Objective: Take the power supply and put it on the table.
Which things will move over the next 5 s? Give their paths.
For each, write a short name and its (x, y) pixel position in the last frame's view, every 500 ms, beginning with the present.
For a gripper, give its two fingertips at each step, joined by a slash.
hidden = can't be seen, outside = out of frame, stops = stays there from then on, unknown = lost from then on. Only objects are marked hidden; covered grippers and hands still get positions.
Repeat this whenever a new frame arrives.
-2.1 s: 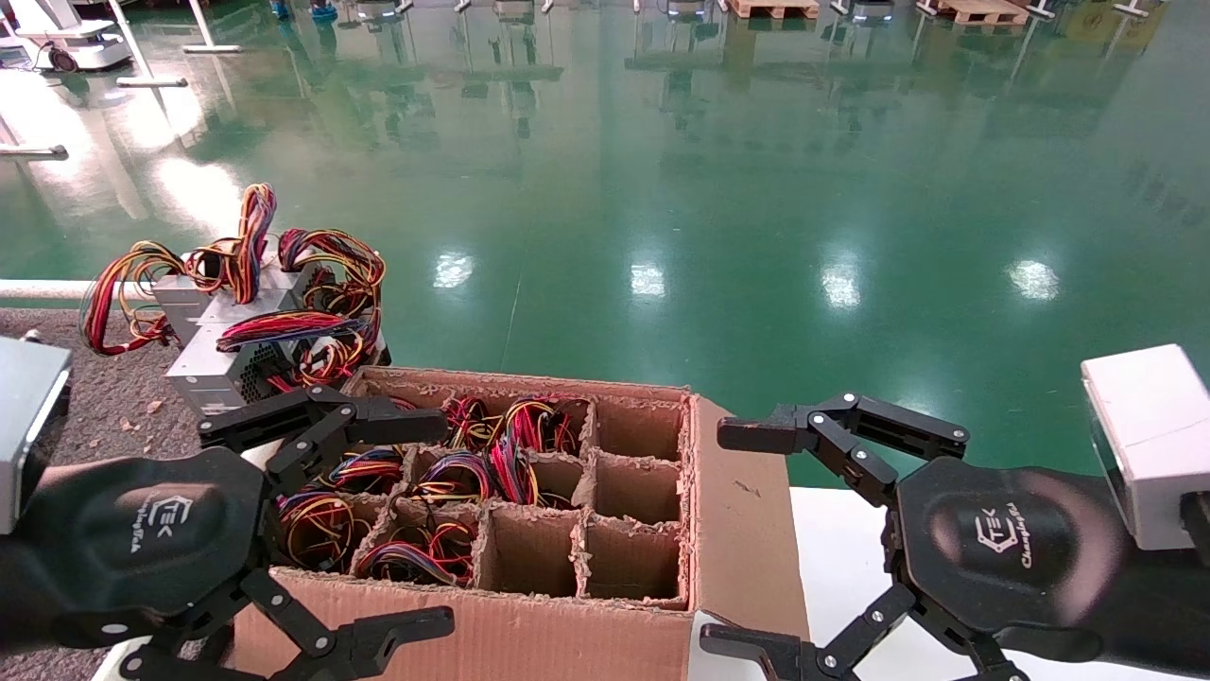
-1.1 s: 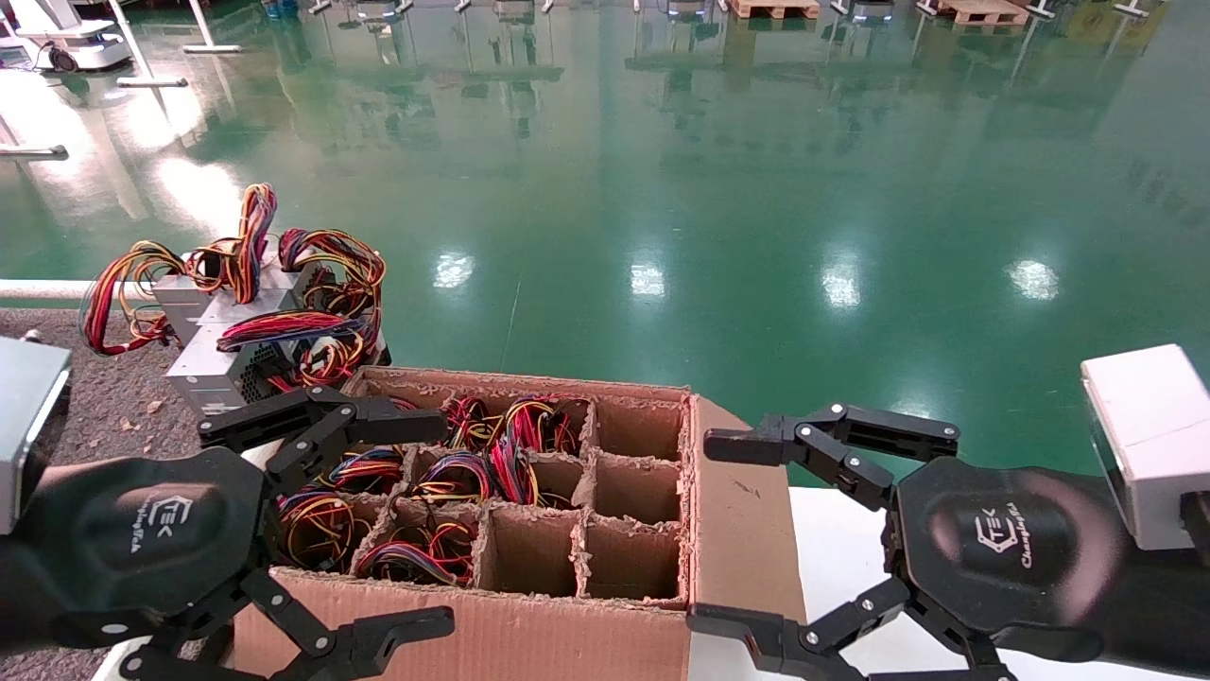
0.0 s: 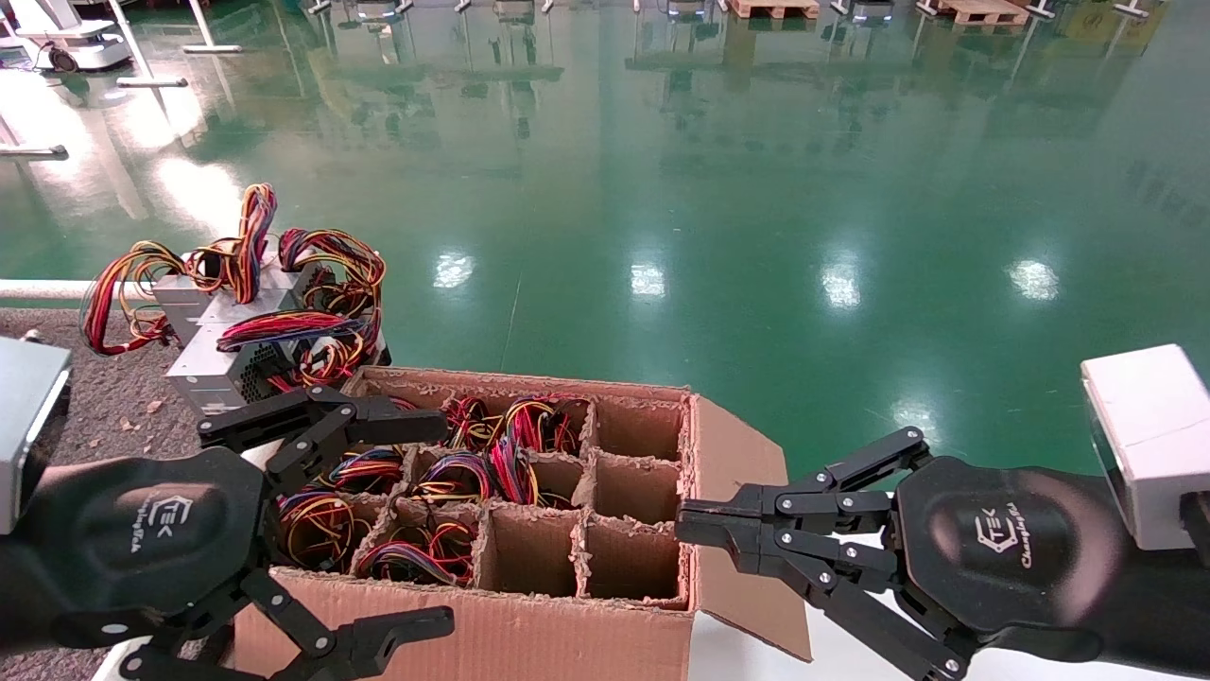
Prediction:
grey power supply with coloured cables: (533, 498) (533, 498) (533, 498) (533, 498) (533, 498) (533, 498) (534, 499) (535, 496) (535, 458) (484, 359) (247, 233)
robot's left gripper: (455, 567)/(450, 415) (493, 499)/(477, 383) (554, 465)/(535, 382) (557, 473)/(537, 402) (550, 467)/(525, 407) (549, 454)/(527, 410) (553, 452)/(543, 432) (552, 443)/(549, 435) (540, 345)/(538, 338) (448, 174)/(444, 168) outside
robot's right gripper: (737, 508)/(738, 492) (737, 506)/(738, 494) (740, 527)/(742, 475) (753, 564)/(757, 447) (766, 586)/(769, 434) stops

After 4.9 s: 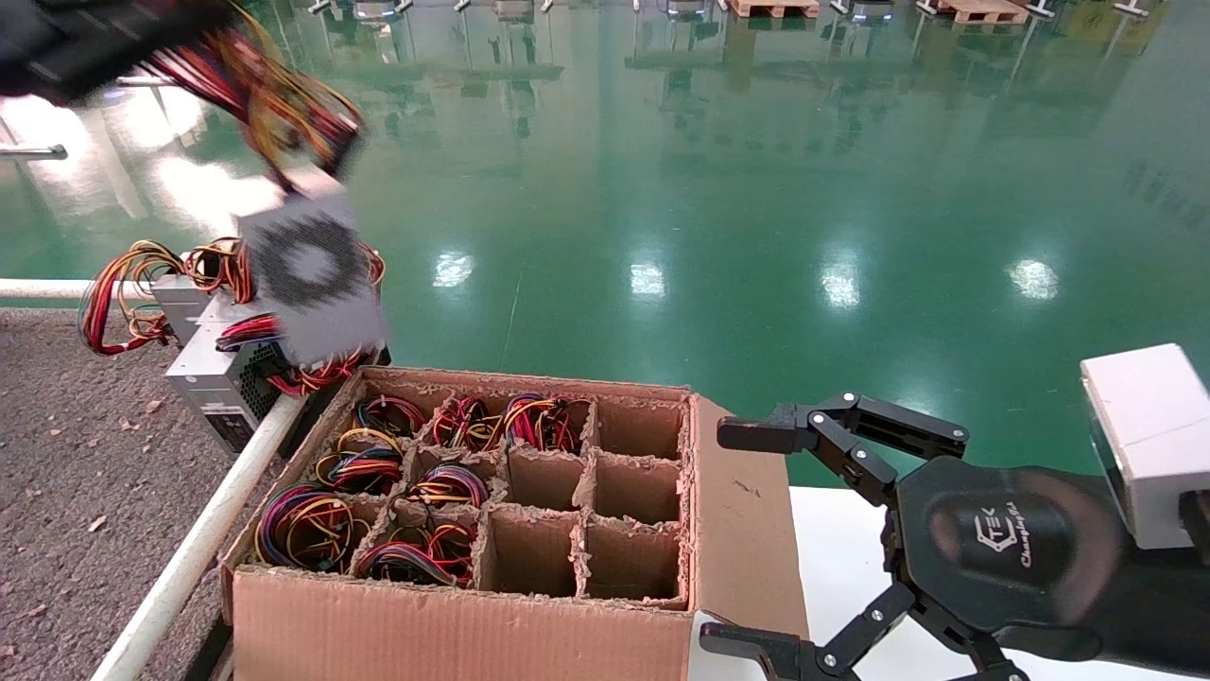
grey power supply with coloured cables: (302, 236) (26, 218) (91, 195) (74, 238) (57, 282) (53, 276) (62, 297) (93, 312) (130, 327) (153, 337) (160, 347)
robot's left gripper: outside outside outside outside outside outside outside outside (54, 150)/(47, 144) (101, 177)/(94, 172) (129, 188)/(123, 183)

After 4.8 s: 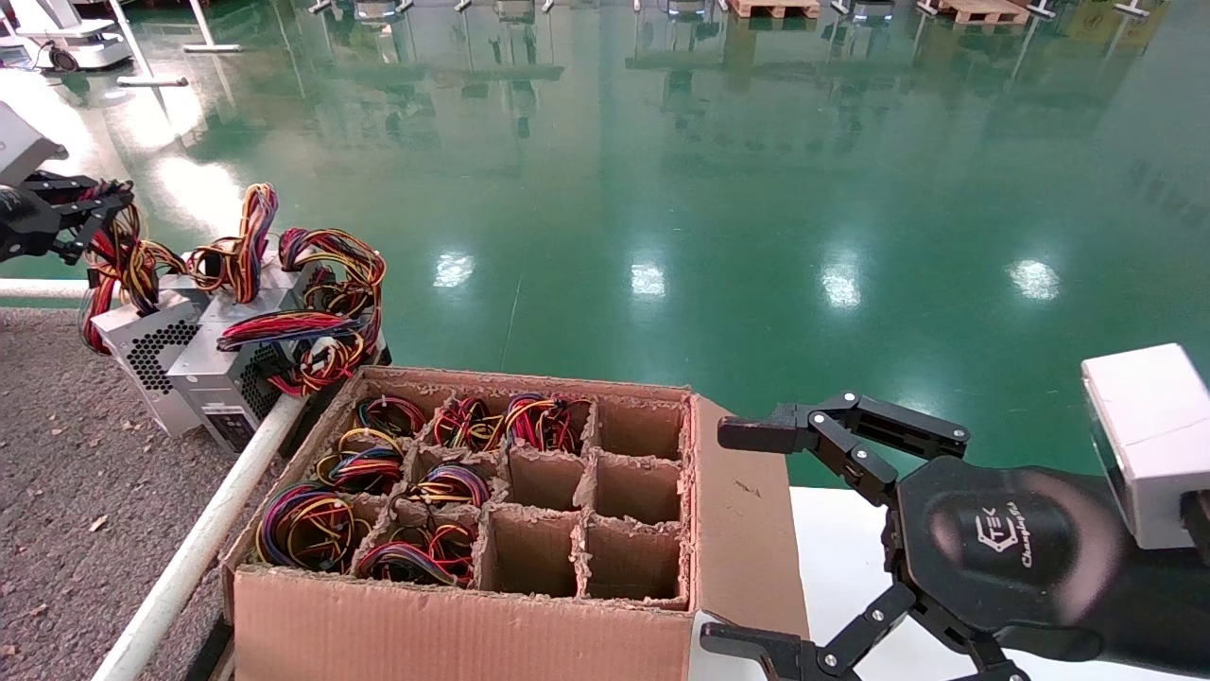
robot's left gripper: (116, 182)/(109, 177) (147, 202)/(141, 197) (158, 222)/(153, 217) (162, 232)/(155, 226) (167, 239)/(147, 219) (177, 234)/(127, 188) (154, 164)/(63, 104) (106, 72)/outside (178, 75)/(80, 16) (281, 144)/(207, 74) (385, 291)/(341, 200)

